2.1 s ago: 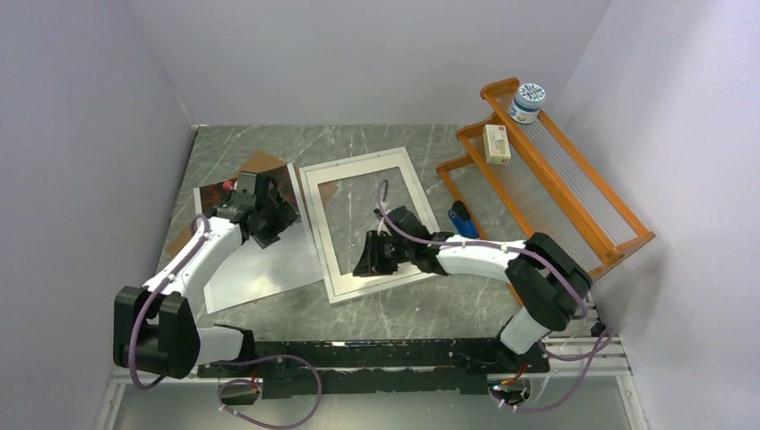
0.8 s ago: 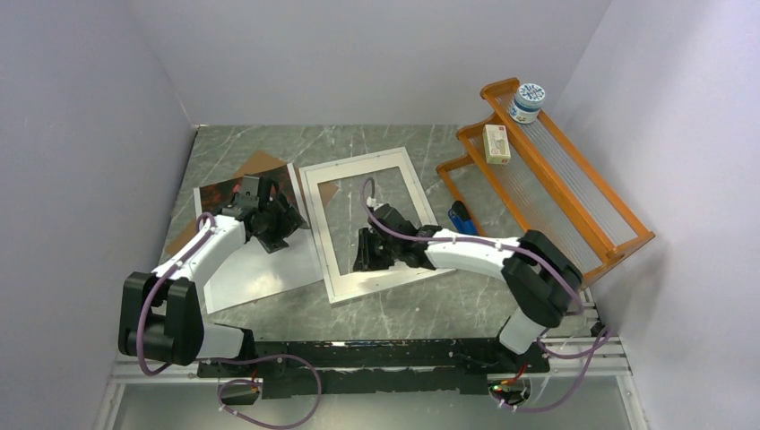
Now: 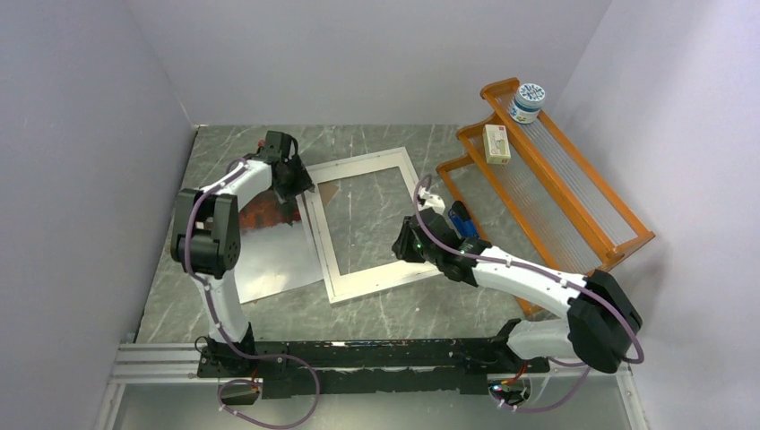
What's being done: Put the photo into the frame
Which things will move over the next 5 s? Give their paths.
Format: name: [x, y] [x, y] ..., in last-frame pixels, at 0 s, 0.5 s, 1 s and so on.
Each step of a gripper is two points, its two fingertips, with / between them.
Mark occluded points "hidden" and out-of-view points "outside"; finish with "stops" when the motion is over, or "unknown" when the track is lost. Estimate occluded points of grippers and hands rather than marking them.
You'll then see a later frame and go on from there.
robot's left gripper: [297, 200]/[312, 191] [301, 187]/[307, 184] [302, 184]/[307, 181] [296, 180]/[307, 176] [266, 177]/[284, 167] [241, 247]/[255, 235] [236, 259]/[249, 246] [225, 255]/[236, 242] [227, 251]/[241, 232] [234, 257]/[247, 237] [246, 286]/[255, 270]
robot's right gripper: [394, 246]/[401, 247] [418, 236]/[425, 237] [418, 238]/[425, 240] [416, 240]/[426, 241] [389, 246]/[406, 248] [310, 278]/[329, 279] [298, 282]/[319, 283] [287, 281]/[308, 279] [278, 281]/[297, 276] [282, 247]/[303, 242] [296, 255]/[317, 248]

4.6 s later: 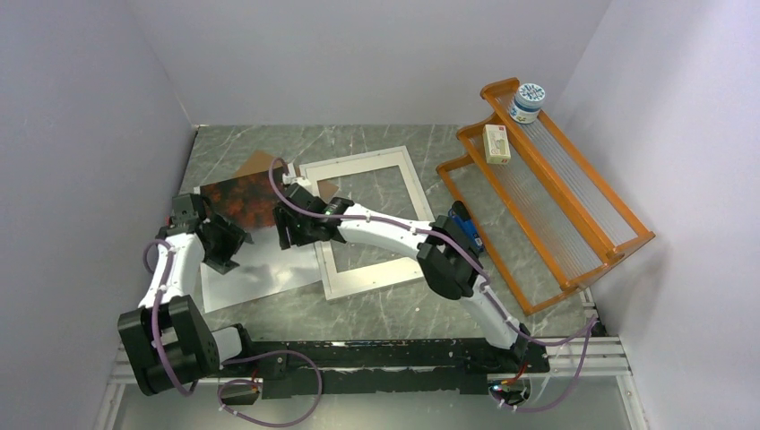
robot's left gripper: [238, 263]/[251, 243] [245, 287]/[254, 271] [243, 286]/[252, 271] [245, 287]/[253, 272] [245, 286]/[253, 271] [245, 286]/[254, 271] stops
robot's right gripper: [282, 245]/[303, 239] [297, 254]/[318, 247] [295, 252]/[315, 249] [284, 267]/[306, 268] [278, 261]/[304, 264] [272, 250]/[294, 254] [275, 272]/[293, 271] [278, 285]/[298, 270] [285, 281]/[305, 261] [298, 267]/[321, 246] [295, 267]/[311, 240]

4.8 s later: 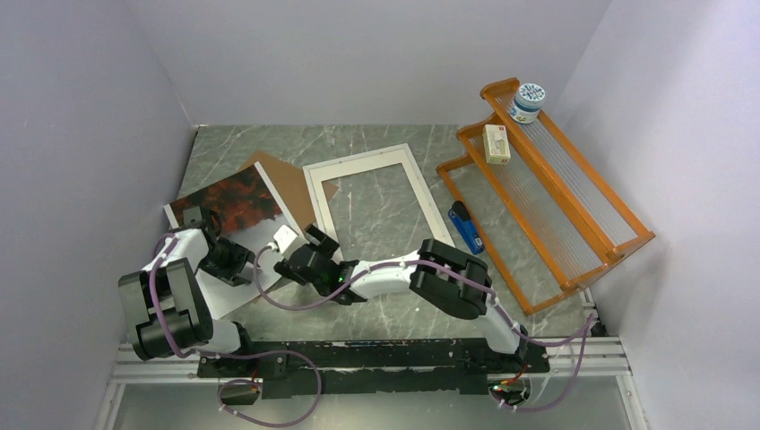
photo print with white back: [239, 236] [239, 236] [239, 236] [241, 234] [243, 232] [236, 234] [231, 237] [248, 234] [260, 228] [270, 224] [273, 225]
robot's left gripper: [249, 281]/[258, 267] [249, 281]/[258, 267] [249, 281]/[258, 266] [236, 258]/[247, 242] [201, 239]/[224, 215] [188, 221]/[214, 196] [191, 193]/[218, 171] [203, 185]/[230, 166] [245, 171]/[266, 180] [263, 182]/[277, 211] [269, 189]/[278, 214]
robot's right gripper: [297, 261]/[318, 237] [293, 277]/[302, 248] [288, 272]/[288, 258] [296, 263]/[296, 263] [298, 256]/[298, 256] [293, 238]/[293, 238] [301, 256]/[301, 256] [323, 254]/[323, 254] [336, 247]/[336, 247] [345, 245]/[345, 245] [349, 246]/[349, 246]

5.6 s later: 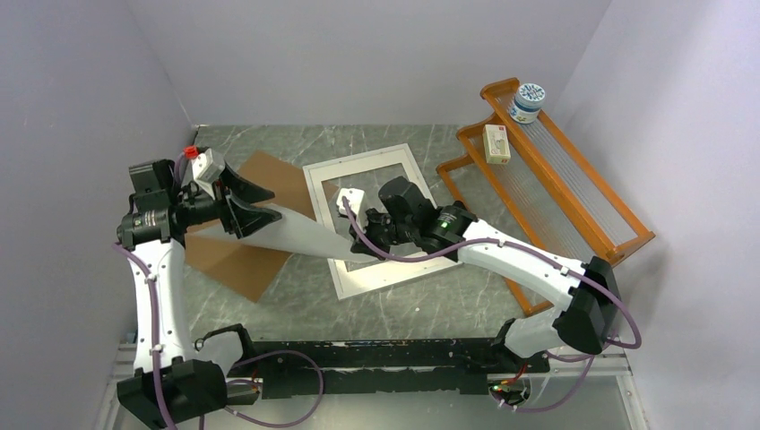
photo print with white back: [275, 228] [299, 221] [274, 199] [271, 167] [280, 150] [289, 146] [297, 150] [306, 161] [337, 148] [352, 162] [369, 190]
robot's left gripper: [274, 195]/[280, 213] [276, 197]/[276, 197] [261, 169]/[261, 169] [242, 128]/[242, 128] [218, 103]/[218, 103] [203, 91]/[203, 91] [206, 90]/[206, 90] [209, 92]/[220, 104] [193, 118]/[232, 135] [218, 188]/[242, 171] [253, 228]/[268, 208]
robot's right gripper: [352, 249]/[352, 248] [350, 240]/[350, 239] [355, 195]/[381, 166] [367, 169]/[397, 152] [346, 186]/[362, 162] [353, 209]/[352, 194] [377, 209]/[373, 192] [375, 199]/[375, 199] [399, 183]/[399, 183] [378, 158]/[378, 158] [383, 159]/[384, 159]

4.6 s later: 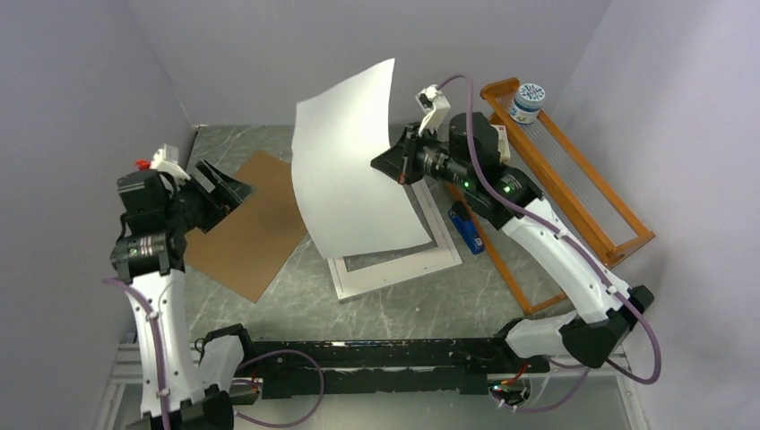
photo print with white back: [354, 170] [375, 197] [381, 209] [375, 207] [375, 209] [375, 212] [375, 215] [376, 216] [376, 217] [373, 220] [373, 223]
robot's left gripper: [232, 206]/[252, 187] [257, 227]/[272, 208] [281, 234]/[296, 217] [296, 236]/[313, 221] [294, 239]/[311, 224] [294, 241]/[311, 226] [294, 243]/[311, 228] [292, 242]/[310, 227] [298, 250]/[315, 234] [309, 247]/[327, 233] [314, 240]/[333, 227]
robot's right gripper: [373, 161]/[374, 161] [397, 173]/[397, 173] [407, 189]/[407, 189] [403, 189]/[404, 189] [402, 192]/[402, 192] [402, 195]/[403, 195] [399, 199]/[421, 200] [414, 194]/[441, 194] [408, 206]/[437, 205] [408, 224]/[436, 222] [412, 243]/[439, 239]

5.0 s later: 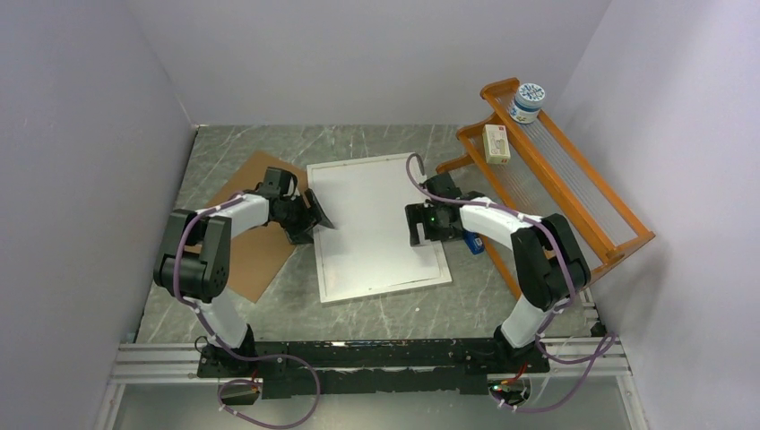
brown backing board: [254, 221] [254, 221] [254, 221] [254, 221] [254, 221] [254, 221] [255, 224] [256, 230] [254, 235] [247, 239] [241, 242]
robot's left gripper: [314, 240]/[333, 227] [316, 238]/[334, 225] [313, 238]/[332, 225] [263, 193]/[291, 182] [204, 192]/[230, 177] [197, 216]/[217, 200] [199, 209]/[218, 193] [199, 222]/[218, 205] [196, 247]/[218, 228] [206, 260]/[227, 237] [182, 260]/[207, 238]
robot's right gripper: [412, 244]/[439, 240] [419, 250]/[445, 245] [419, 237]/[449, 233] [377, 226]/[404, 228] [301, 248]/[325, 256] [281, 255]/[305, 264] [282, 250]/[305, 260] [291, 229]/[314, 238] [289, 228]/[312, 233] [275, 227]/[298, 230] [292, 230]/[318, 234]

